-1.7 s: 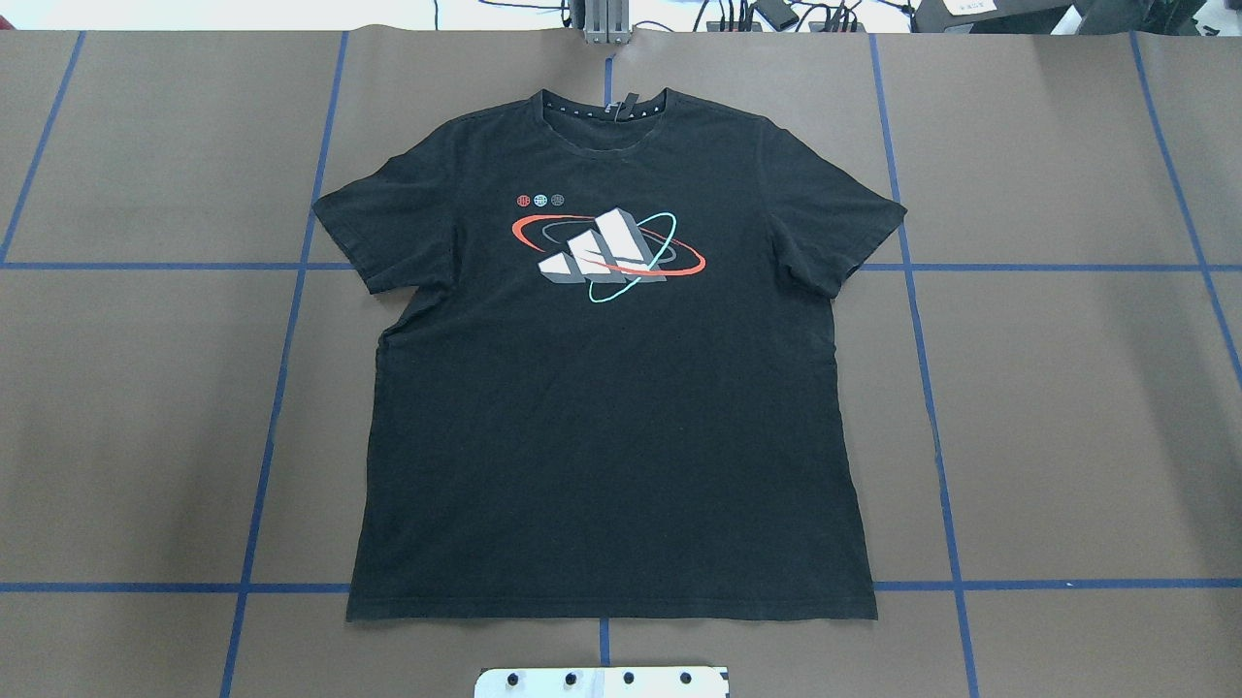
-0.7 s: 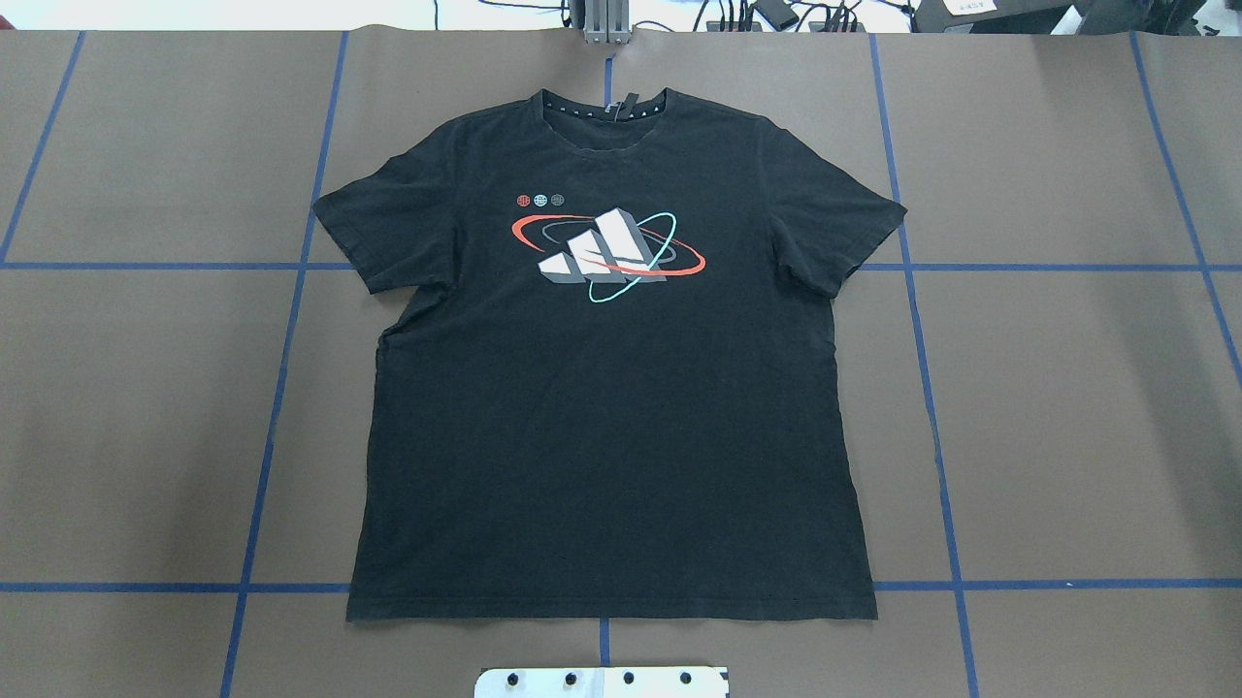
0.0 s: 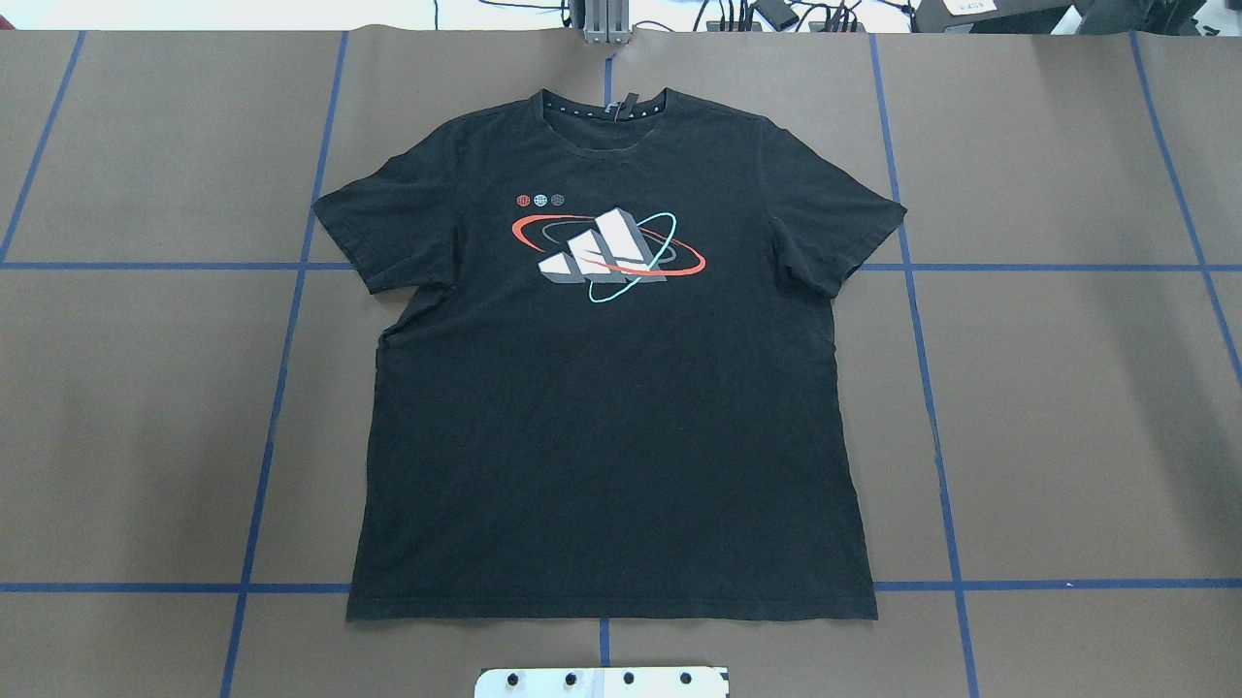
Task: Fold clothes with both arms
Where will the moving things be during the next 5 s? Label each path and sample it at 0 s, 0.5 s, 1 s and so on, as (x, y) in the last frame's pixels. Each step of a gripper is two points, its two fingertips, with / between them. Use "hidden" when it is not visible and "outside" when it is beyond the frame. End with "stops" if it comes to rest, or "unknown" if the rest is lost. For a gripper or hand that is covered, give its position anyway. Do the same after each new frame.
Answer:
robot's left gripper: outside outside outside outside outside (32, 88)/(90, 93) (173, 96)/(231, 97) (216, 92)/(275, 91) (222, 88)/(280, 87) stops
robot's right gripper: outside (1237, 198)/outside (1082, 144)/(1145, 126) (961, 155)/(1014, 134) (896, 171)/(949, 150) (885, 177)/(938, 155) (876, 191)/(927, 170) (874, 210)/(919, 192) (880, 210)/(905, 201) (889, 205)/(890, 205) (842, 180)/(842, 180)

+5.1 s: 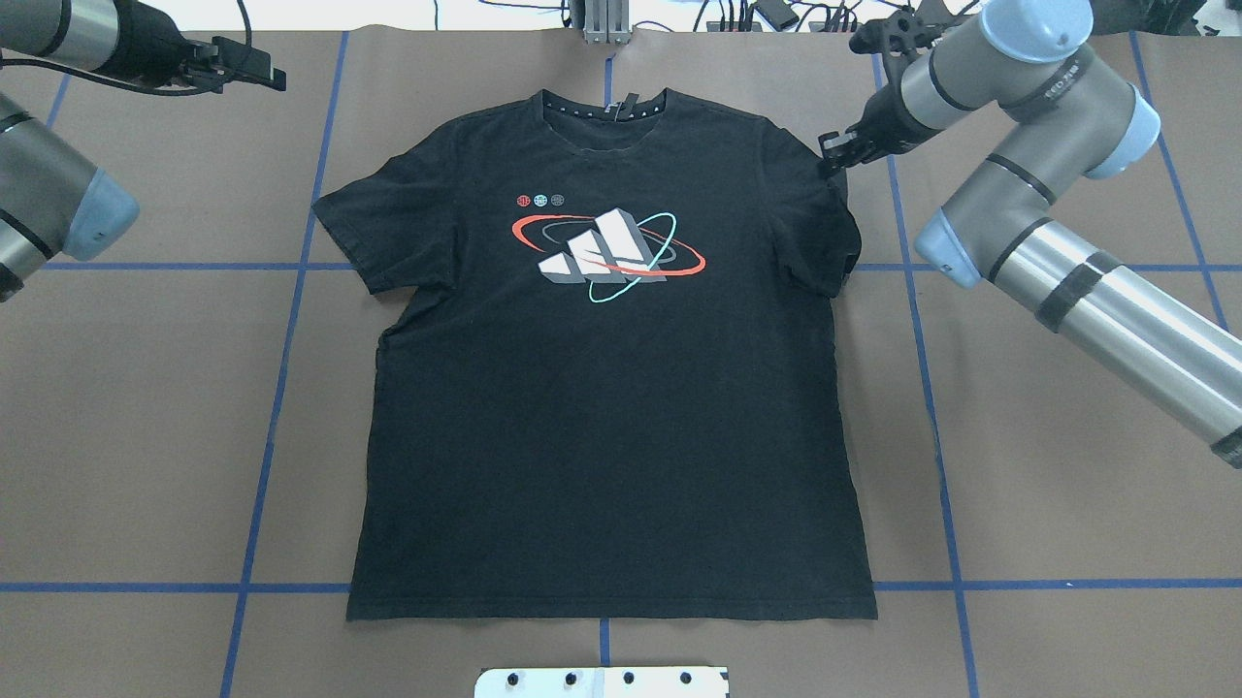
robot's left gripper: (225, 85)/(284, 84) (226, 85)/(284, 84) (227, 85)/(286, 83) (268, 99)/(326, 99) (311, 147)/(366, 148) (301, 167)/(352, 169) (310, 190)/(354, 193) (317, 198)/(355, 201) (310, 203)/(346, 207) (315, 205)/(342, 207) (329, 204)/(329, 204)
robot's right gripper: (821, 175)/(821, 175) (707, 158)/(707, 158) (676, 145)/(676, 145) (648, 123)/(682, 124) (637, 85)/(702, 96) (636, 86)/(701, 97) (634, 94)/(699, 105) stops

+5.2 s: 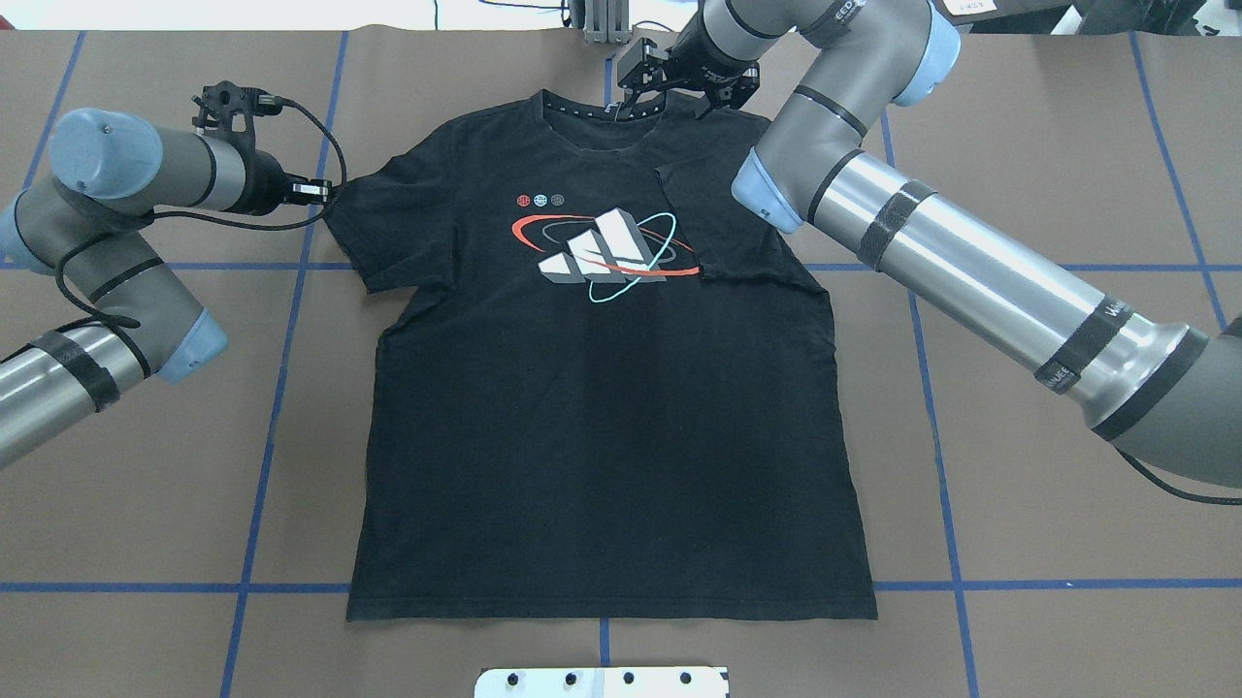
robot's left gripper: (332, 199)/(333, 199) (353, 184)/(353, 184) (411, 166)/(411, 166) (507, 167)/(508, 167) (540, 169)/(541, 169) (553, 161)/(554, 161) (552, 150)/(553, 149) (557, 147)/(566, 143) (544, 146)/(592, 129) (505, 184)/(563, 163) (384, 261)/(444, 241)
robot's right gripper: (629, 102)/(693, 114) (628, 105)/(693, 116) (682, 106)/(744, 117) (728, 114)/(788, 123) (736, 116)/(796, 125) (740, 120)/(800, 128) (742, 121)/(802, 129) (744, 124)/(804, 132) (747, 127)/(807, 135) (777, 164)/(836, 175) (841, 240)/(898, 261)

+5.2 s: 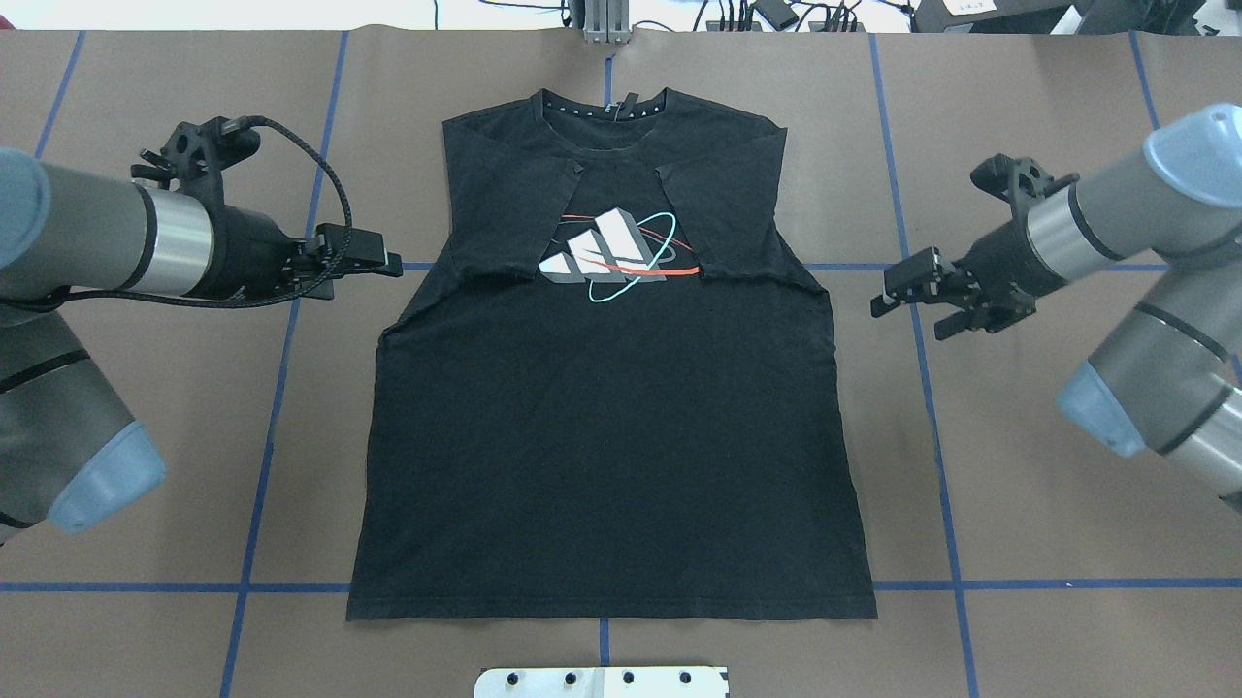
robot's left gripper: (339, 287)/(402, 266) (330, 293)/(394, 273) (337, 288)/(400, 269) (339, 287)/(403, 267) (340, 288)/(403, 269) (340, 289)/(404, 269) (341, 288)/(404, 269) (340, 289)/(403, 269) (340, 289)/(403, 270) (349, 322)/(413, 305) (346, 452)/(411, 445)
robot's right gripper: (873, 311)/(931, 332) (881, 450)/(945, 469) (831, 567)/(897, 574) (825, 613)/(892, 617) (830, 619)/(891, 623) (834, 614)/(889, 619) (836, 612)/(888, 616) (845, 612)/(872, 614) (855, 605)/(857, 605) (854, 580)/(857, 580) (854, 569)/(856, 569)

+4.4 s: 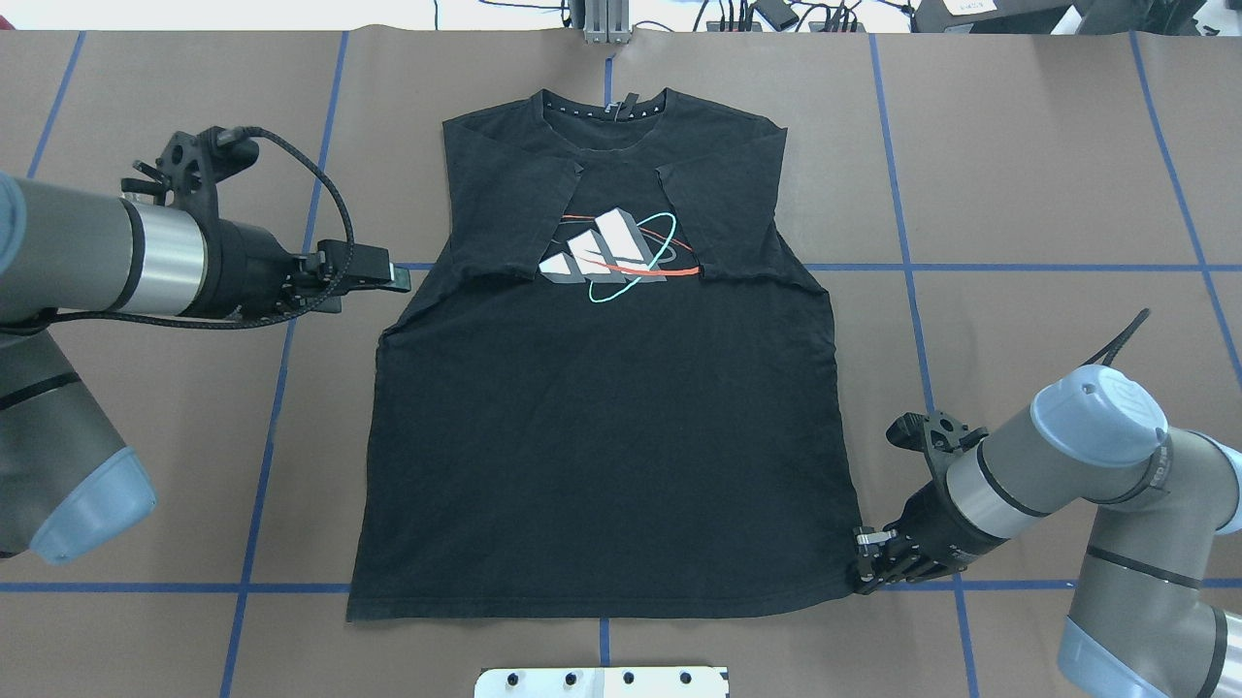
black T-shirt: (611, 368) (610, 368) (610, 368) (609, 368) (609, 368) (609, 368) (609, 368) (609, 368) (610, 370) (619, 397) (631, 430)
robot's left gripper: (345, 305)/(408, 287) (347, 423)/(412, 414) (342, 531)/(409, 526) (346, 582)/(409, 577) (345, 598)/(408, 593) (342, 603)/(406, 599) (347, 606)/(405, 601) (365, 606)/(396, 603) (380, 600)/(382, 600) (349, 607)/(351, 607) (353, 644)/(355, 644)
robot's right gripper: (855, 585)/(857, 585) (854, 571)/(856, 571) (856, 563)/(858, 563) (857, 561)/(859, 561) (856, 559)/(858, 559) (854, 556)/(856, 557) (855, 555)/(857, 556) (855, 554)/(857, 554) (857, 556)/(859, 557) (891, 589)/(893, 589) (942, 648)/(944, 649)

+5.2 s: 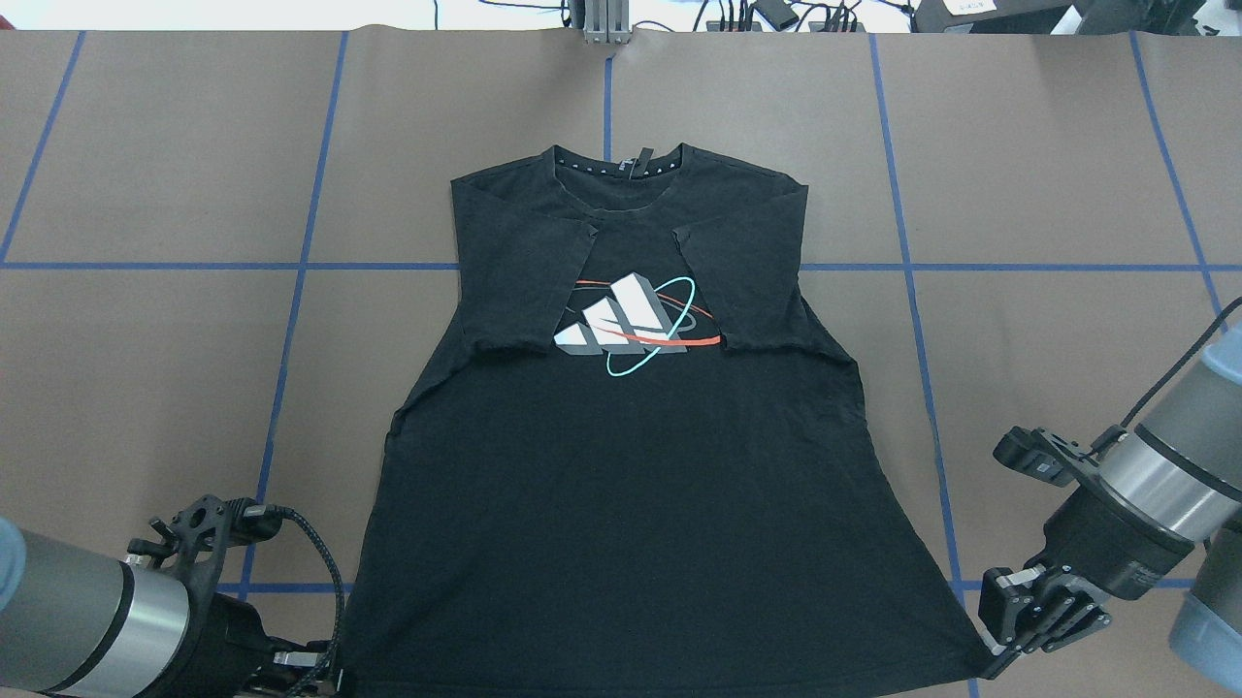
black T-shirt: (639, 452) (630, 443) (629, 405) (631, 348) (629, 326) (627, 317) (627, 307) (628, 297) stops
robot's left gripper: (351, 682)/(352, 682) (367, 658)/(369, 658) (387, 505)/(388, 505) (382, 361)/(383, 361) (386, 282)/(388, 281) (404, 244)/(405, 243) (401, 222)/(403, 221) (415, 194)/(416, 194) (402, 181)/(403, 181) (398, 181)/(400, 180) (423, 165)/(425, 164)
robot's right gripper: (971, 667)/(973, 668) (965, 596)/(967, 596) (945, 474)/(947, 475) (929, 369)/(931, 370) (899, 289)/(900, 290) (871, 245)/(873, 245) (860, 211)/(861, 212) (869, 184)/(870, 185) (872, 183)/(873, 184) (876, 186)/(877, 187) (857, 174)/(859, 176)

